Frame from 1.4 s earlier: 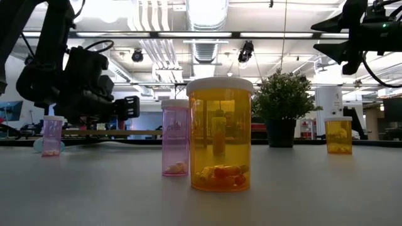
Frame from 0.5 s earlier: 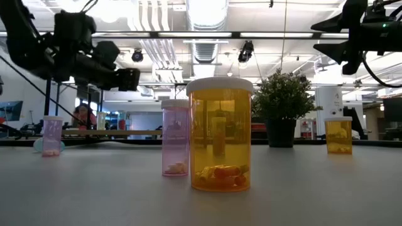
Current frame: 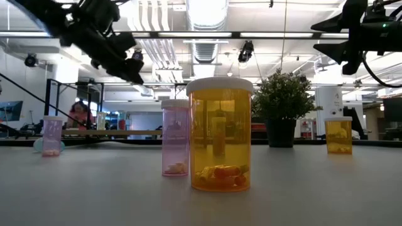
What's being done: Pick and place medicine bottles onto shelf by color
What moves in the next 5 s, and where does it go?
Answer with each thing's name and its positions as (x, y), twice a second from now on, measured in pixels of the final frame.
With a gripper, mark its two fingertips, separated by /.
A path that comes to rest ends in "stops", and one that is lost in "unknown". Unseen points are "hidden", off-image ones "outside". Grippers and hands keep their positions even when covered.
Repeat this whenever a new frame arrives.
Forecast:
robot's left gripper: (135, 79)/(141, 82) (127, 93)/(133, 93) (120, 99)/(128, 101) (118, 111)/(125, 112) (121, 113)/(126, 113) (120, 113)/(123, 114) stops

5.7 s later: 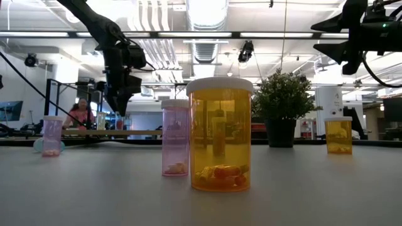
small pink pill bottle: (52, 136) (52, 136) (52, 136) (52, 136) (52, 136) (52, 136) (52, 136) (52, 136) (54, 136) (72, 129) (110, 112)
robot's left gripper: (117, 114)/(121, 115) (117, 113)/(123, 115) (123, 88)/(129, 88) (137, 64)/(143, 62) (127, 83)/(138, 77) (71, 87)/(89, 86) (48, 109)/(69, 110) (40, 119)/(61, 121) (45, 132)/(64, 132) (61, 128)/(71, 128) (119, 106)/(126, 105)

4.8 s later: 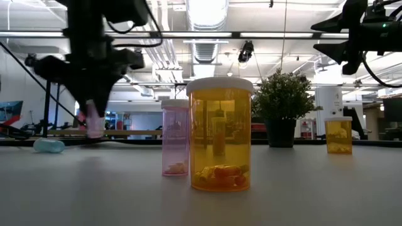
small pink pill bottle: (94, 119) (133, 102) (133, 109) (134, 117) (136, 120) (136, 121) (136, 121) (136, 121) (136, 120) (137, 118) (137, 125)
robot's left gripper: (94, 116)/(102, 115) (131, 101)/(136, 100) (130, 108)/(134, 107) (131, 116)/(134, 116) (135, 119)/(138, 119) (134, 119)/(138, 119) (135, 119)/(139, 119) (134, 119)/(137, 119) (134, 119)/(138, 119) (137, 109)/(142, 108) (134, 110)/(139, 110)

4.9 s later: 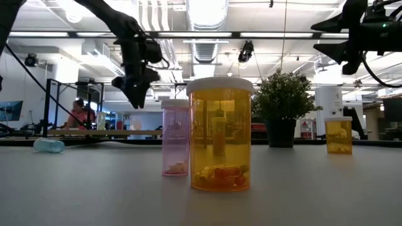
small pink pill bottle: (136, 125) (138, 126) (140, 126) (140, 126) (140, 126) (141, 126) (142, 126) (151, 108) (144, 92) (109, 84) (93, 95)
robot's left gripper: (136, 108)/(140, 108) (140, 108)/(144, 108) (140, 108)/(146, 109) (138, 110)/(150, 111) (134, 122)/(148, 122) (130, 126)/(142, 126) (138, 127)/(145, 128) (153, 115)/(159, 113) (139, 80)/(147, 74) (90, 65)/(102, 61) (79, 94)/(92, 91)

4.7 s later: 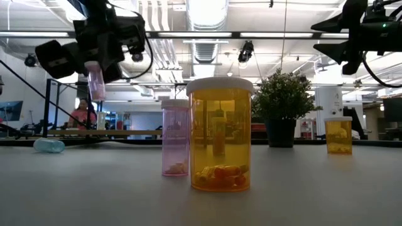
small pink pill bottle: (95, 81) (91, 104) (87, 127) (86, 136) (87, 136) (87, 136) (87, 136) (88, 136) (98, 119) (114, 112) (123, 115)
robot's left gripper: (86, 74)/(99, 70) (79, 107)/(92, 104) (75, 126)/(88, 124) (77, 123)/(98, 119) (82, 109)/(104, 106) (76, 122)/(99, 122) (78, 127)/(101, 127) (81, 128)/(94, 128) (94, 112)/(106, 111) (111, 107)/(120, 106) (119, 109)/(125, 108)

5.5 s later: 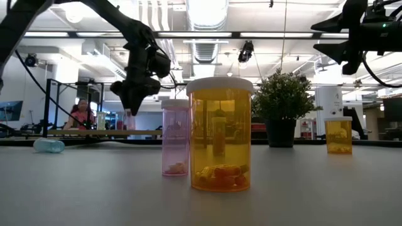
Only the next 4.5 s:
small pink pill bottle: (130, 120) (133, 121) (135, 121) stops
robot's left gripper: (128, 115)/(132, 115) (131, 117)/(134, 117) (135, 117)/(137, 118) (138, 118)/(141, 118) (137, 118)/(141, 118) (137, 117)/(142, 117) (141, 108)/(146, 108) (157, 79)/(163, 77) (135, 63)/(149, 58) (84, 60)/(101, 56)

